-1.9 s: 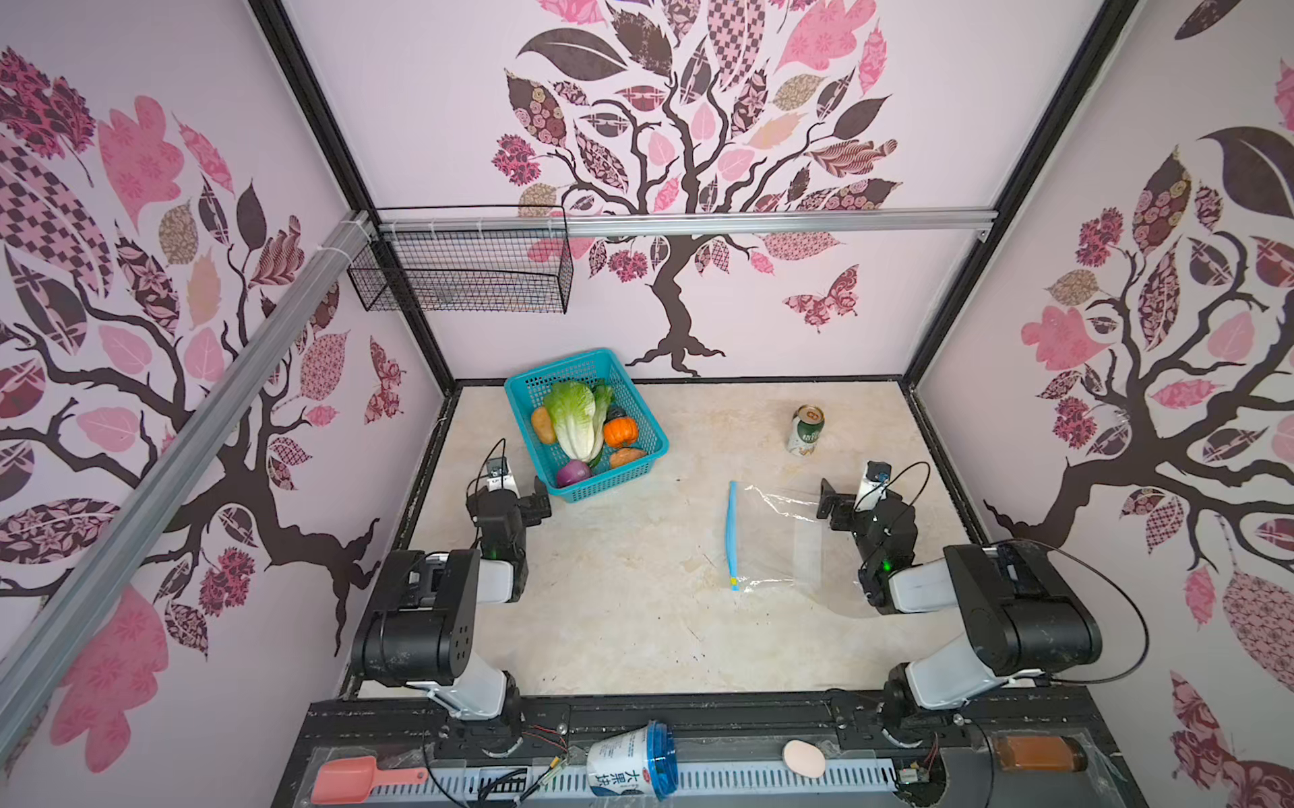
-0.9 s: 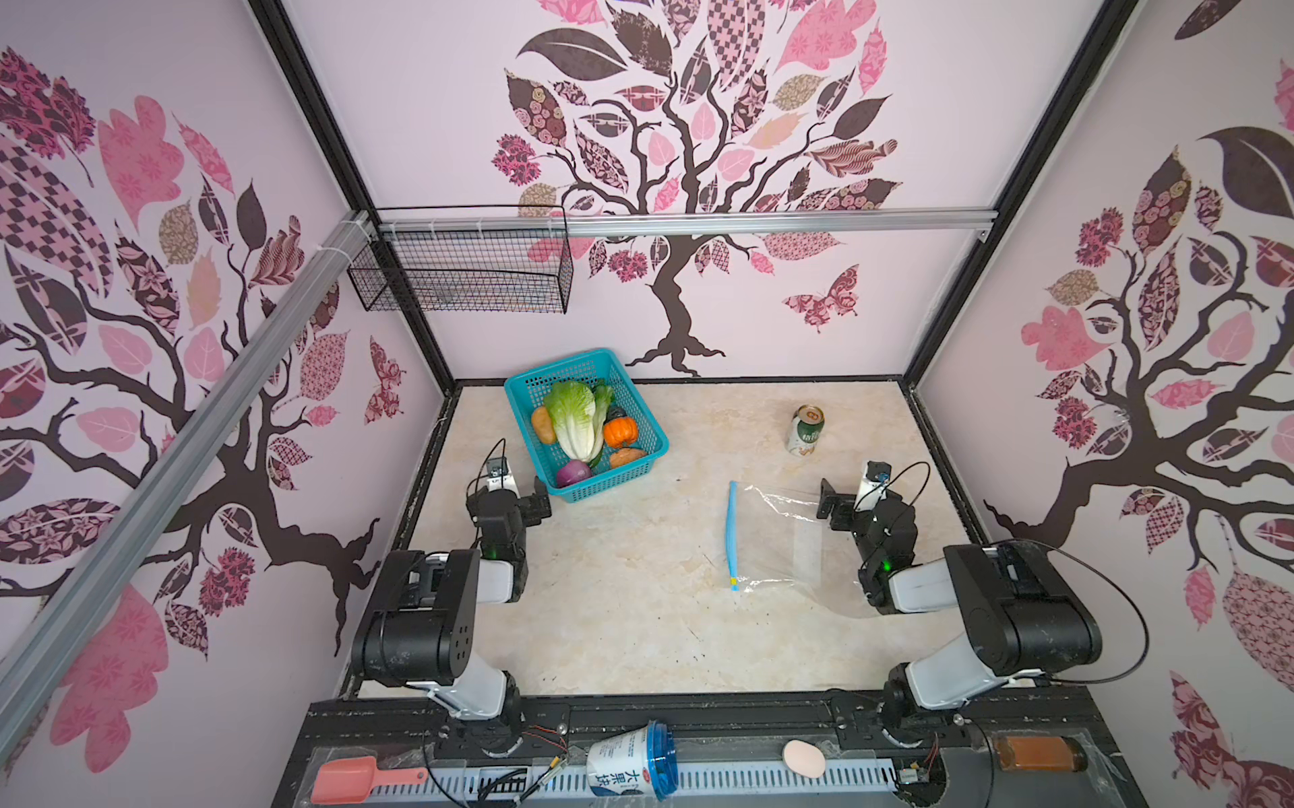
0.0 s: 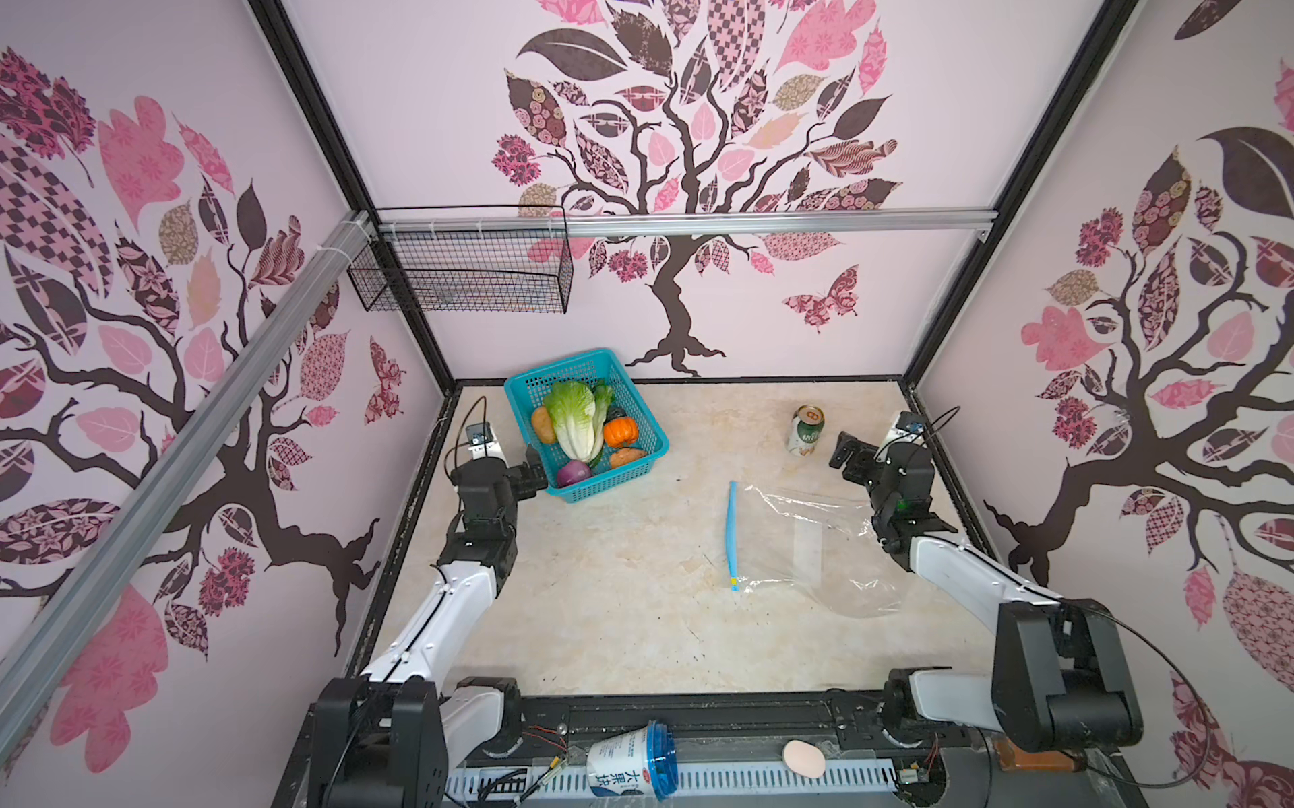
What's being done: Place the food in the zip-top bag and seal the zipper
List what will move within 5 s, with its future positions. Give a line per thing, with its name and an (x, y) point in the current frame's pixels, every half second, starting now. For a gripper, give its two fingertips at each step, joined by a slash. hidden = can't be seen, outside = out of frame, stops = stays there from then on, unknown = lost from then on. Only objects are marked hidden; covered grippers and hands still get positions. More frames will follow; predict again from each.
clear zip-top bag with blue zipper: (815, 547) (815, 547) (815, 547) (817, 547) (825, 549) (791, 505) (768, 499) (752, 505) (741, 507) stops
robot's left gripper: (480, 459)/(533, 447) (575, 446)/(622, 446) (585, 447)/(631, 446) (580, 448)/(627, 445) (589, 453)/(633, 448) (626, 466)/(666, 462) (656, 482)/(688, 475) (695, 499)/(696, 498) (696, 496)/(697, 496) (686, 490)/(687, 490) (678, 487)/(679, 487)
robot's right gripper: (840, 434)/(886, 449) (765, 448)/(806, 457) (717, 506)/(749, 500) (734, 519)/(755, 513) (745, 519)/(746, 519) (744, 474)/(744, 474) (723, 463)/(723, 463) (715, 478)/(715, 478) (696, 488)/(721, 481) (687, 499)/(717, 487) (718, 493)/(721, 492)

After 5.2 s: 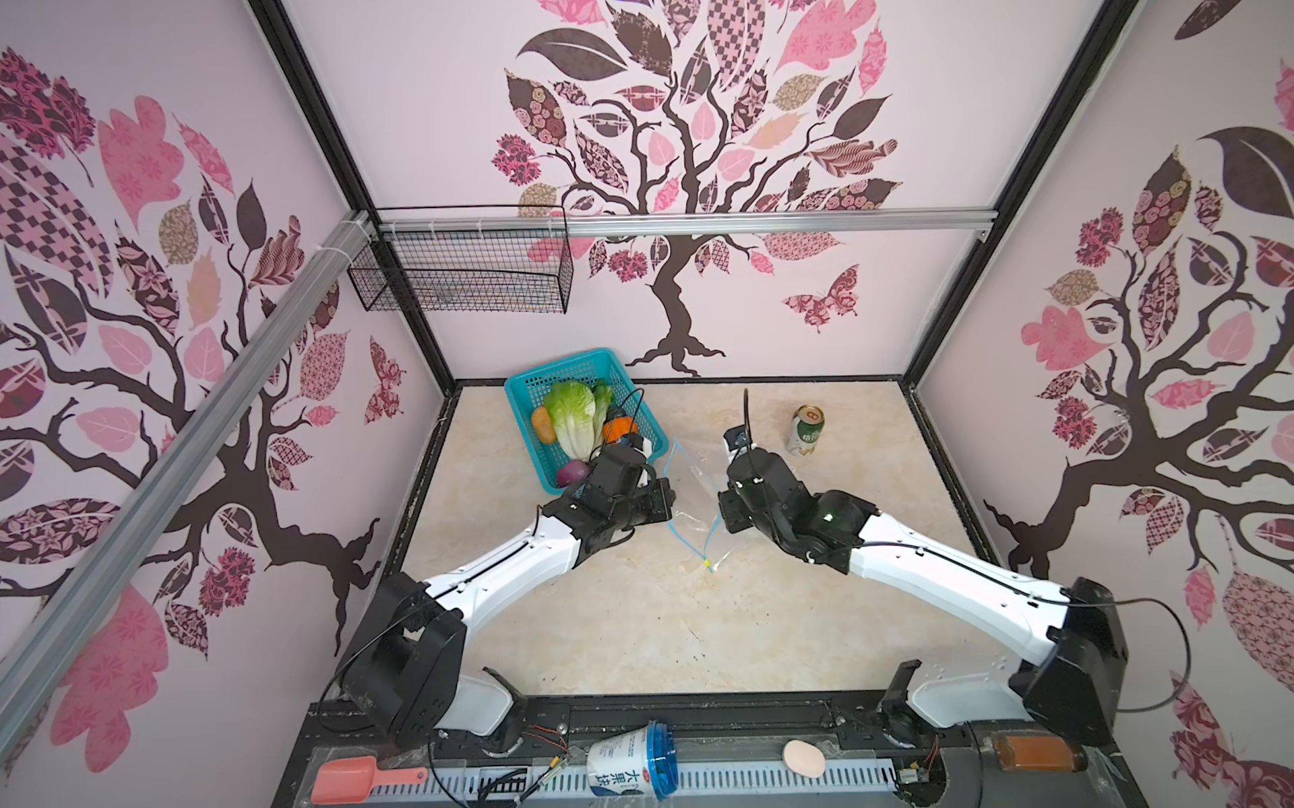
clear zip-top bag with blue zipper: (740, 503) (740, 496) (743, 487) (750, 495) (749, 494) (749, 492) (757, 487) (778, 495) (790, 492) stops
robot's left gripper: (674, 497)/(675, 497) (696, 491)/(698, 491) (696, 482)/(697, 481) (694, 484)/(695, 484) (693, 483)/(694, 482) (693, 483)/(694, 483) (692, 492)/(694, 492) (708, 513)/(720, 514) (639, 463)/(677, 458) (639, 443)/(675, 441) (633, 474)/(669, 470)
robot's right gripper: (728, 486)/(732, 485) (703, 505)/(722, 496) (695, 507)/(714, 499) (700, 496)/(726, 486) (707, 501)/(721, 496) (696, 508)/(700, 506) (750, 472)/(751, 471) (758, 494)/(758, 494) (759, 485)/(759, 485) (766, 476)/(767, 476) (771, 478)/(771, 478)

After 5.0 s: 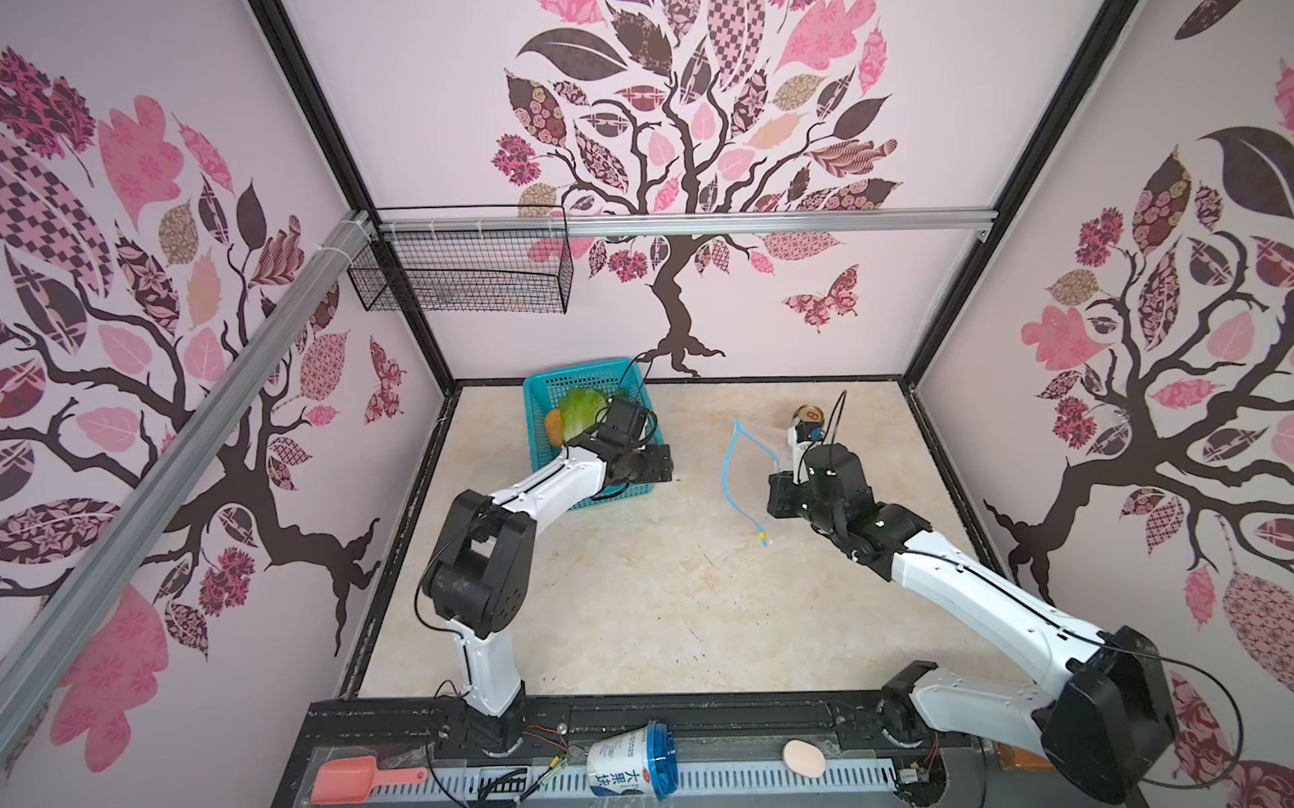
teal plastic basket: (592, 432) (617, 465) (629, 480) (629, 480) (629, 486) stops
round orange vegetable: hidden (639, 498) (640, 523) (640, 526) (644, 531) (648, 536) (651, 522) (676, 498) (721, 495) (734, 509) hidden
green napa cabbage: (582, 426) (618, 458) (633, 473) (634, 473) (640, 478) stops
small yellow-orange vegetable: (556, 426) hidden hidden hidden hidden hidden hidden hidden (627, 459) (627, 459) hidden
dark eggplant: hidden (657, 476) (669, 499) (670, 499) (675, 502) (679, 504) (679, 505) (679, 505) hidden hidden hidden
carrot with green leaves: hidden (663, 446) (685, 467) (686, 467) (688, 469) (689, 470) (689, 471) (689, 471) hidden hidden hidden
robot's left gripper: (635, 470)/(670, 467) (598, 520)/(637, 515) (603, 504)/(642, 498) (625, 522)/(665, 516) (628, 529)/(668, 522) (641, 526)/(665, 523) (635, 510)/(660, 508) (665, 471)/(688, 470) (724, 485)/(745, 484) (727, 488)/(750, 487) (718, 497)/(755, 497)

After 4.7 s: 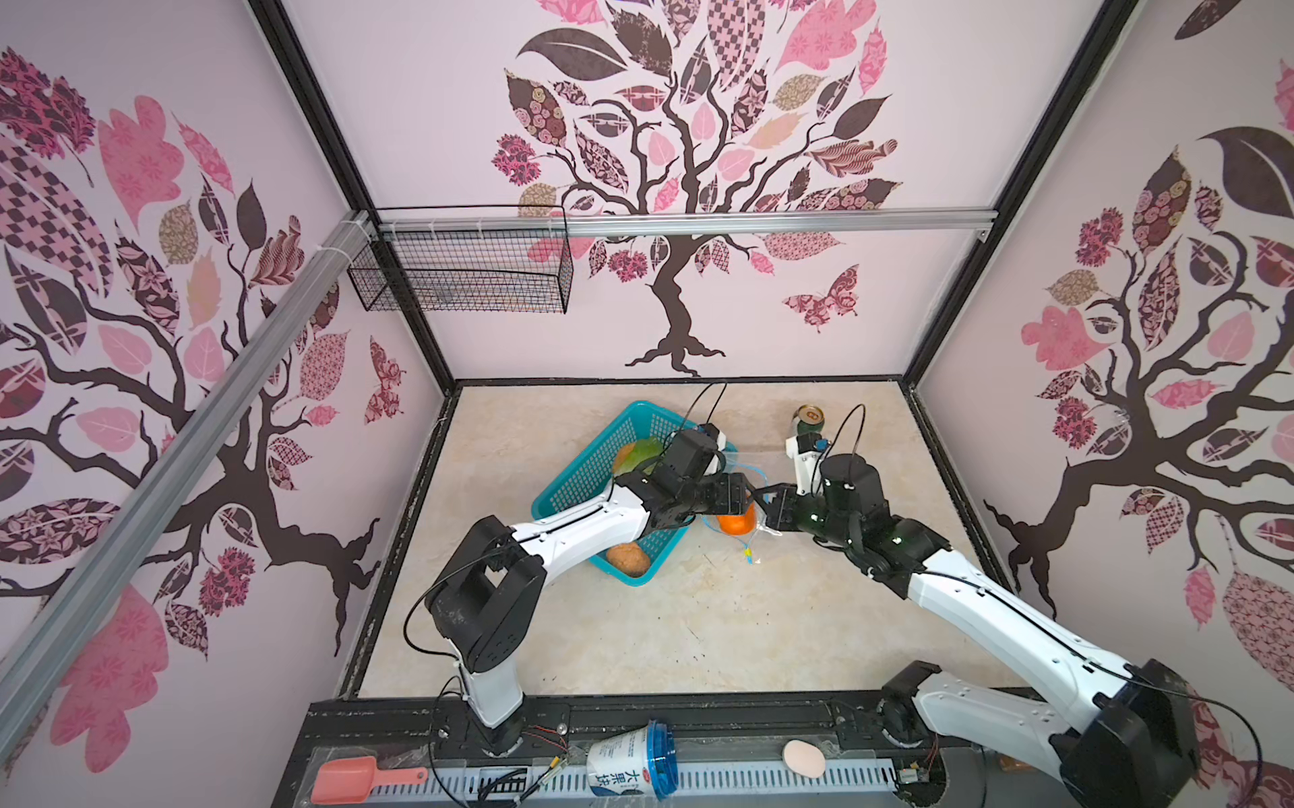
brown potato: (629, 555) (629, 555) (629, 555) (629, 557) (629, 557) (632, 555) (635, 555) (638, 558) (640, 560) (629, 542) (665, 494)
robot's left gripper: (722, 494)/(754, 494) (710, 483)/(748, 483) (622, 485)/(663, 481) (600, 529)/(644, 535) (609, 541)/(652, 544) (627, 531)/(668, 533) (623, 525)/(666, 531) (623, 540)/(661, 547) (633, 545)/(654, 549) (623, 525)/(645, 527) (652, 475)/(673, 473)

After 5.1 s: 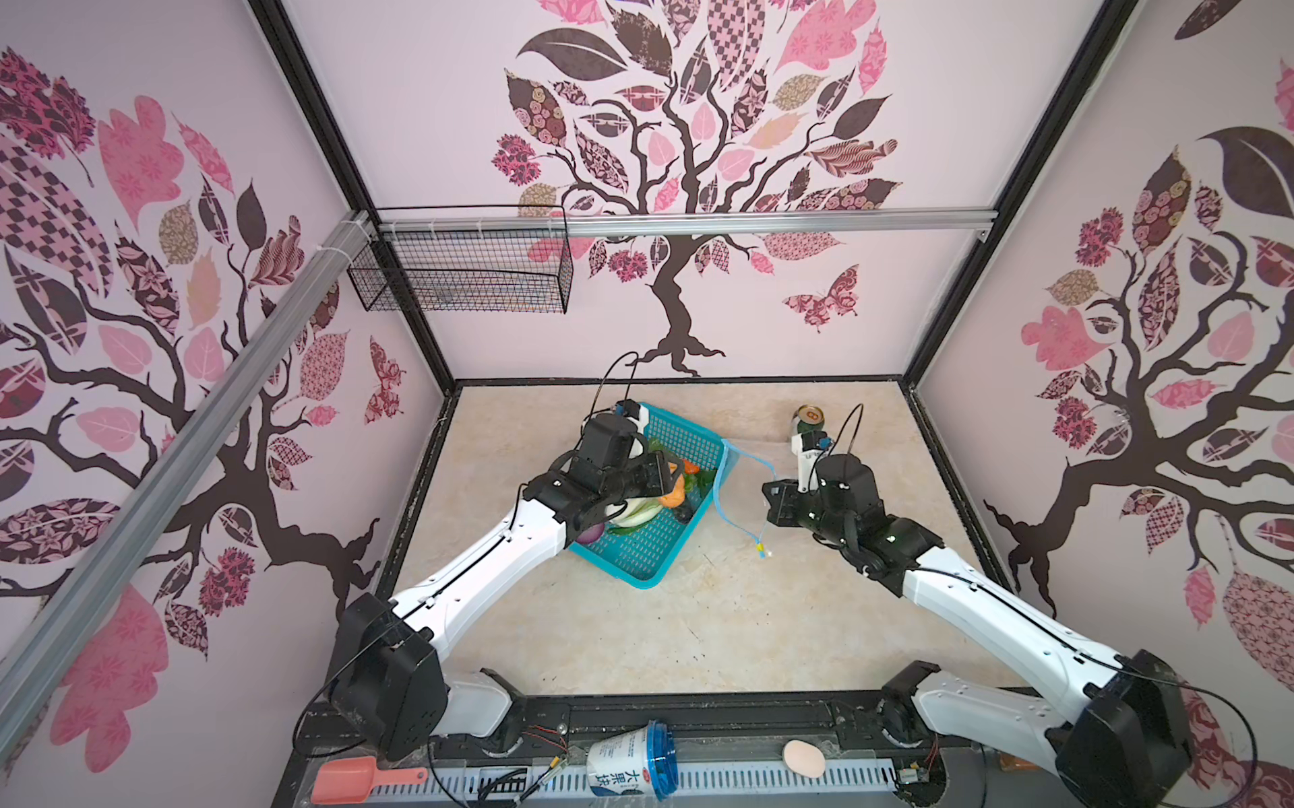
teal plastic basket: (635, 493) (635, 493) (635, 493) (635, 493) (635, 493) (635, 493) (635, 493) (641, 480) (641, 472) (638, 467) (635, 463)
brown potato: (671, 487) (726, 477) (742, 493) (742, 507) (762, 503) (771, 500) stops
green napa cabbage: (645, 485) (645, 485) (645, 485) (645, 485) (645, 485) (645, 485) (645, 485) (645, 473) (642, 466) (636, 461) (631, 457)
dark eggplant: (683, 507) (683, 507) hidden hidden (683, 507) (683, 507) (683, 507) (685, 490) (682, 479) (675, 472) (669, 465)
carrot with green leaves: (693, 471) hidden hidden hidden hidden hidden (693, 471) (686, 452) (678, 441) (670, 436) (661, 430)
robot's left gripper: (661, 468)/(681, 466) (717, 455)/(737, 454) (730, 473)/(750, 474) (719, 489)/(748, 490) (707, 484)/(743, 488) (608, 437)/(647, 441) (567, 453)/(604, 455) (576, 466)/(595, 467) (560, 469)/(575, 468) (544, 462)/(581, 460) (576, 488)/(622, 487)

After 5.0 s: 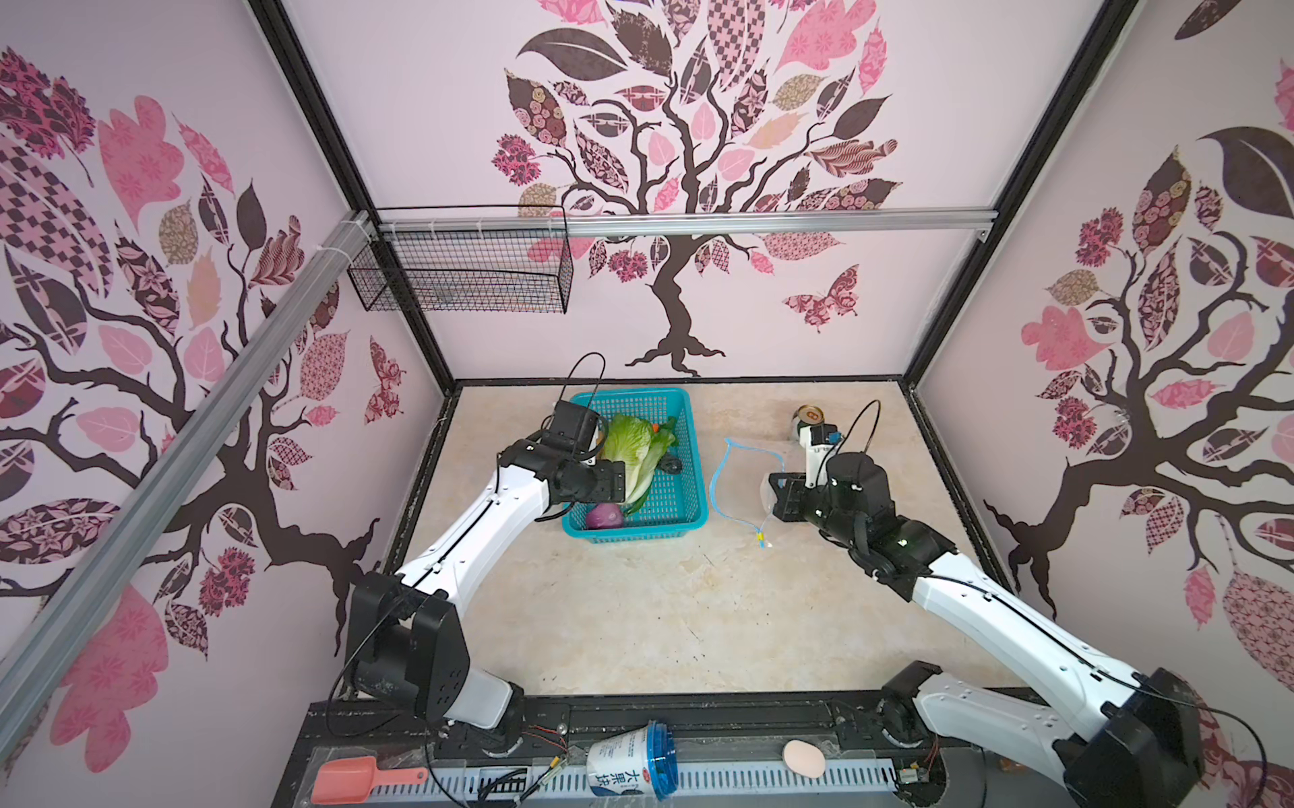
purple onion: (602, 515) (602, 515) hidden hidden (613, 509) (636, 491) (676, 461) (720, 454) (731, 472) (735, 483) (752, 489)
robot's left gripper: (576, 488)/(622, 487) (586, 510)/(630, 509) (593, 521)/(635, 521) (599, 525)/(641, 524) (602, 522)/(639, 522) (599, 498)/(638, 499) (642, 451)/(676, 449) (708, 451)/(742, 454) (713, 465)/(749, 468) (714, 483)/(750, 486) (711, 482)/(757, 485)

